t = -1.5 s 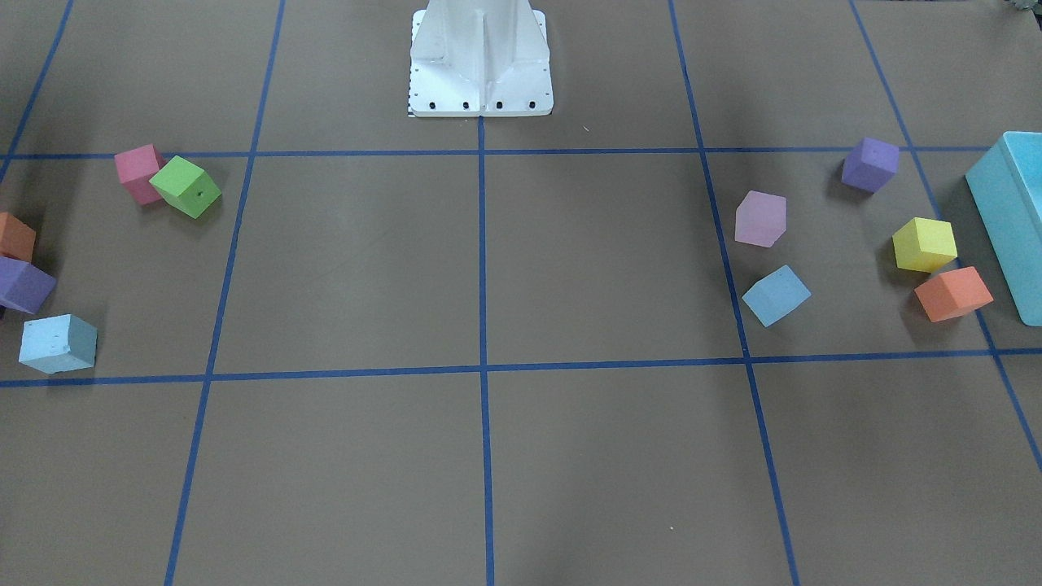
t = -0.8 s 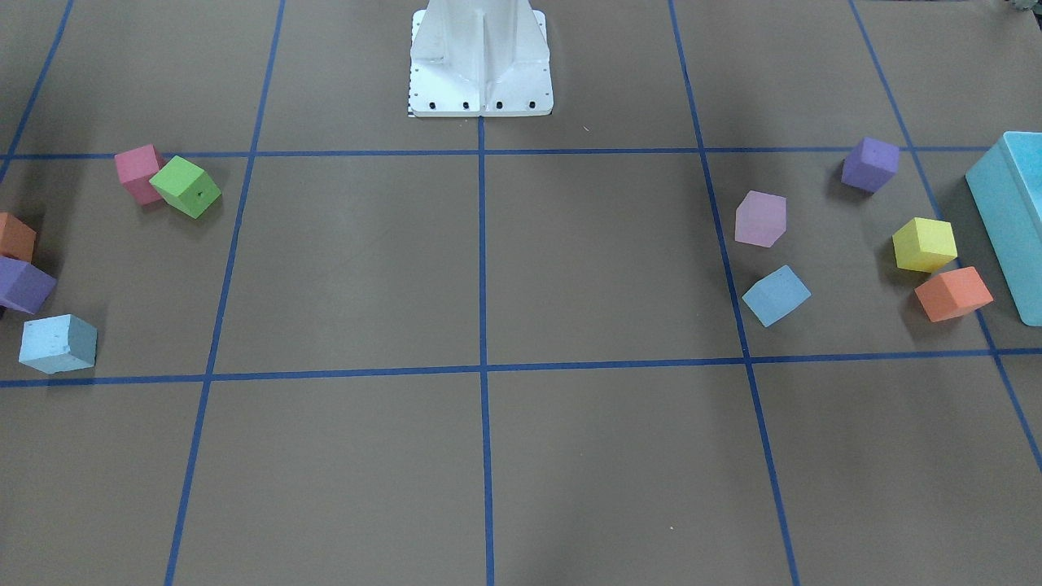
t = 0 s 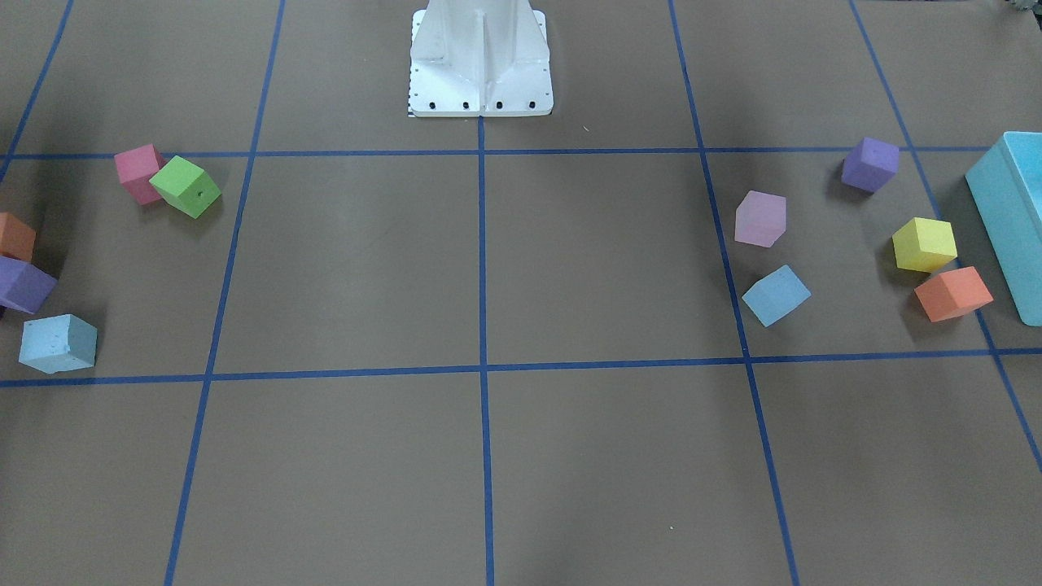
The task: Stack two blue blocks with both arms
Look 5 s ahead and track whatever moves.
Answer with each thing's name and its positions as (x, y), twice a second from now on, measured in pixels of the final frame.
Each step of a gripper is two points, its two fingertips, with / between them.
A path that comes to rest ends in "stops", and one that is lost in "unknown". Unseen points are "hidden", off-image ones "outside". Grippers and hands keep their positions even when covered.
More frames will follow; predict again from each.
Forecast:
light blue block: (59, 343) (59, 343) (59, 343) (60, 344) (105, 349) (150, 354) (293, 329) (389, 298) (467, 267) (492, 256) (487, 258)
robot's right gripper: outside (52, 321)/outside (75, 329)/(7, 341) (86, 339)/(23, 350) (86, 342)/(43, 351) (162, 350)/(118, 358) (361, 320)/(322, 321) (504, 278)/(468, 276) (517, 261)/(482, 259) (511, 260)/(476, 258) (505, 262)/(470, 261)

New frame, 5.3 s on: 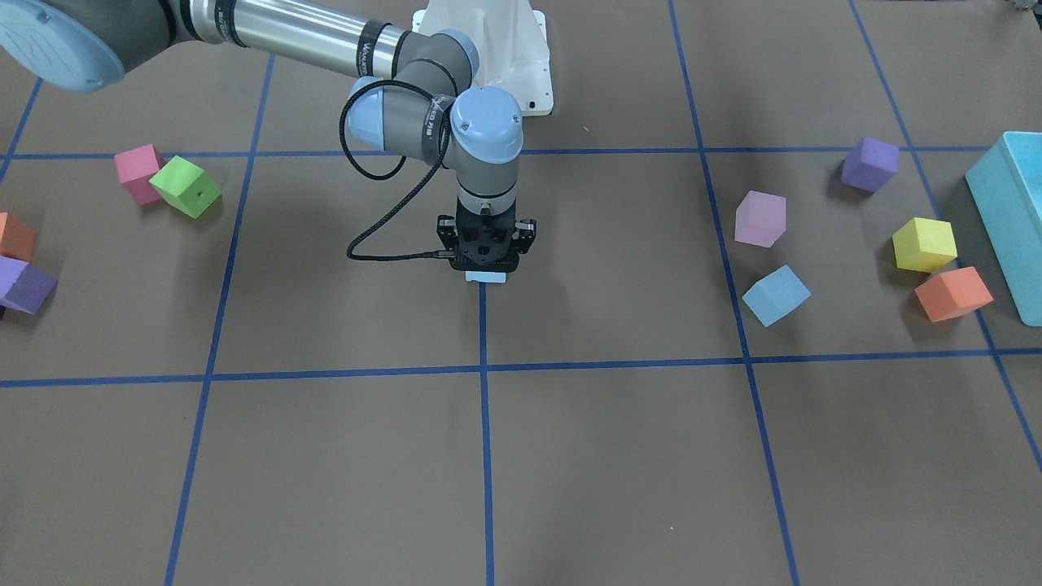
robot's left gripper: outside outside outside outside (1000, 292)/(933, 262) (922, 303)/(862, 270) (872, 322)/(818, 287) (829, 328)/(783, 288) (811, 317)/(768, 276) (811, 313)/(765, 275) (798, 306)/(755, 269)
robot's right gripper: (504, 263)/(470, 261) (517, 259)/(466, 258) (483, 257)/(417, 256) (301, 283)/(227, 292) (21, 282)/outside outside outside stops

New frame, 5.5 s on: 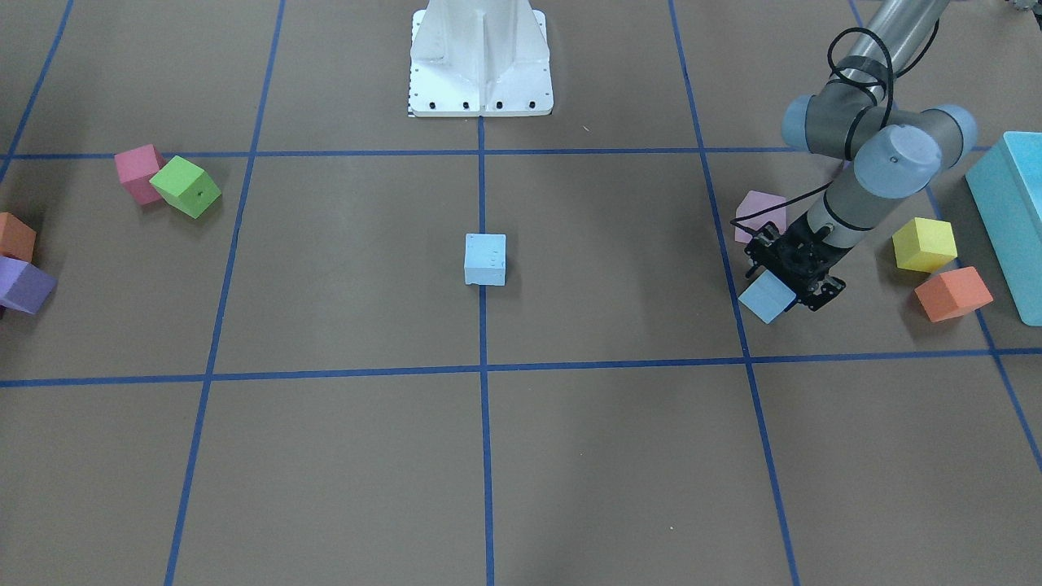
light blue block: (772, 293) (684, 270) (596, 246) (522, 232) (490, 238) stops
robot's left gripper: (787, 308)/(749, 275) (755, 298)/(730, 274) (650, 261)/(618, 245) (520, 230)/(486, 227) (505, 241)/(470, 240) (504, 241)/(470, 240) (505, 245)/(469, 242) (512, 250)/(465, 246) (522, 228)/(461, 218) (616, 217)/(554, 201) (794, 225)/(731, 198)

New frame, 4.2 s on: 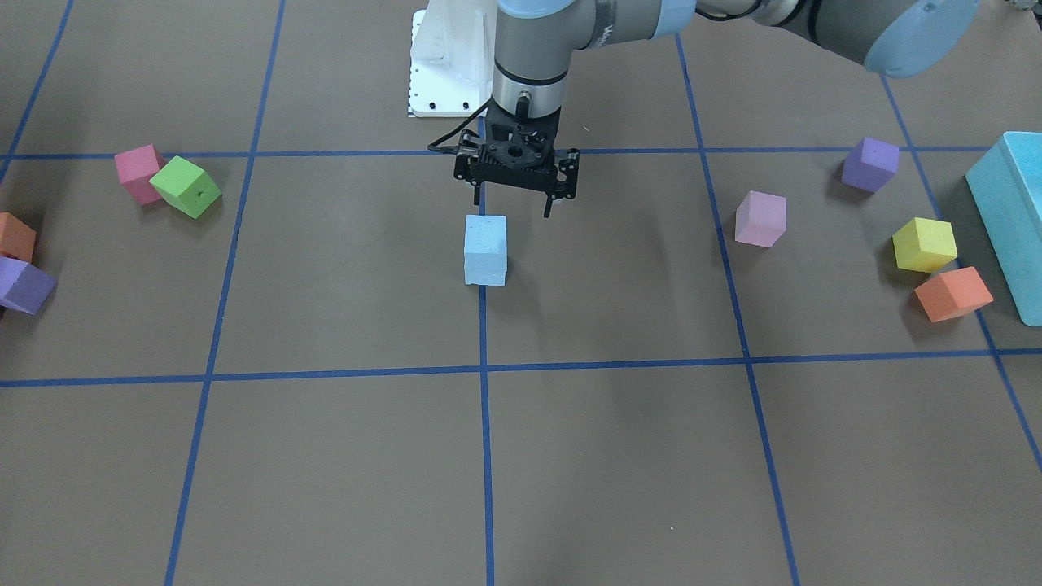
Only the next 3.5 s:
robot's left gripper: (544, 217)/(481, 206) (673, 222)/(611, 201) (880, 223)/(816, 196) outside/(1017, 198) outside outside outside outside

